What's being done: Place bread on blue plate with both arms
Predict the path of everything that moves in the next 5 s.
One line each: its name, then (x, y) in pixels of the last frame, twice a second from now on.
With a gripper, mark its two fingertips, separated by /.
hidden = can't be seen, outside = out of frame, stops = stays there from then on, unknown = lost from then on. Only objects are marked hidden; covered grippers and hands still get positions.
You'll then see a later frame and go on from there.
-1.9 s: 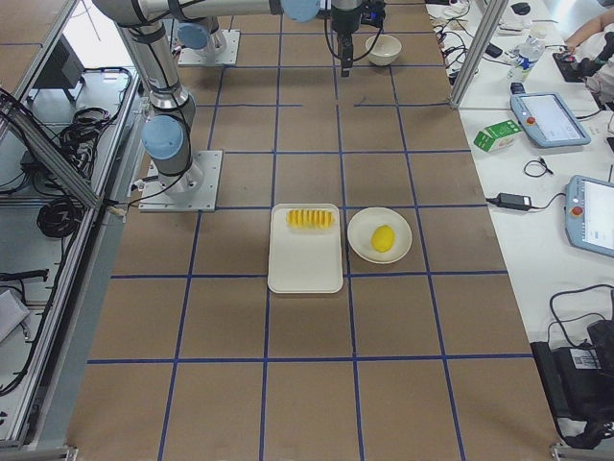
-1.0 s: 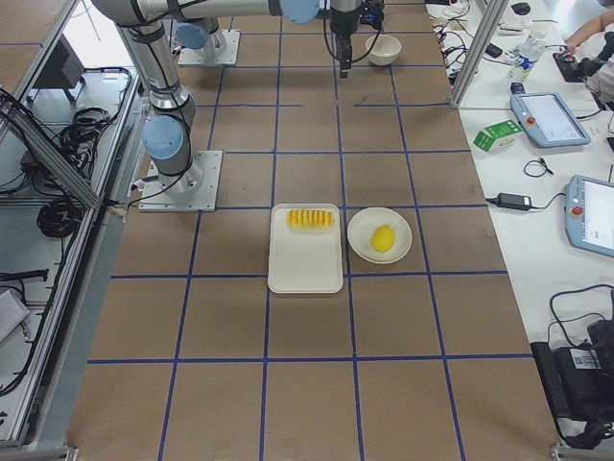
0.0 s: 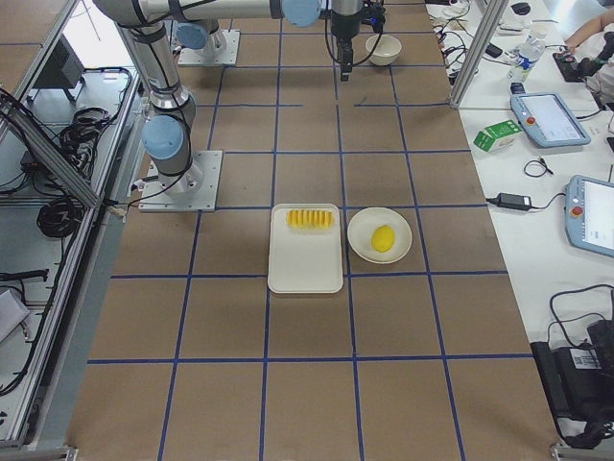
robot's right gripper: (341, 61)/(344, 80) (340, 64)/(342, 83) (336, 77)/(339, 97) (334, 105)/(338, 127) (331, 151)/(333, 174) (330, 191)/(333, 214) (325, 197)/(327, 220) (317, 200)/(319, 223) (316, 203)/(317, 225) (316, 205)/(318, 226) (312, 210)/(315, 232)

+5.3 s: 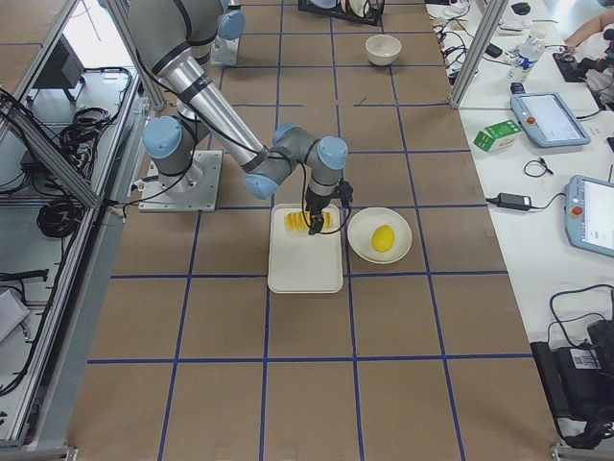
yellow ridged bread: (308, 221) (308, 221) (308, 221) (309, 220) (315, 218) (322, 216) (329, 197) (335, 173) (337, 142) (345, 112) (347, 93)
blue plate: (323, 2) hidden hidden hidden hidden (342, 63) (340, 83) (338, 96) stops
robot's left gripper: outside outside outside outside (319, 2)/(319, 2) (332, 48)/(332, 48) (329, 78)/(329, 78) (332, 73)/(335, 75) (334, 32)/(343, 42) outside outside
robot's right gripper: (309, 212)/(312, 234) (309, 211)/(312, 233) (310, 209)/(314, 232) (313, 210)/(316, 229) (315, 216)/(316, 223) (329, 215)/(329, 217) (341, 198)/(342, 201) (339, 170)/(339, 172) (342, 142)/(342, 144) (351, 112)/(351, 114) (353, 88)/(353, 89)

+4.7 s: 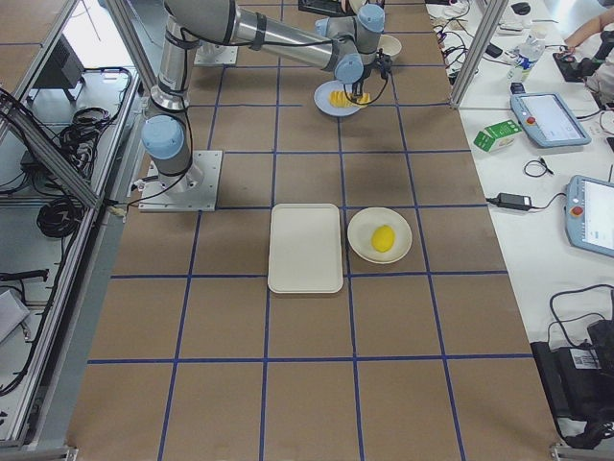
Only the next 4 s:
robot's right gripper: (354, 97)/(354, 99) (350, 86)/(349, 87) (346, 85)/(345, 93) (349, 82)/(347, 97) (361, 78)/(362, 95) (342, 60)/(345, 78) (341, 61)/(344, 79) (345, 61)/(349, 79) (346, 60)/(350, 79)

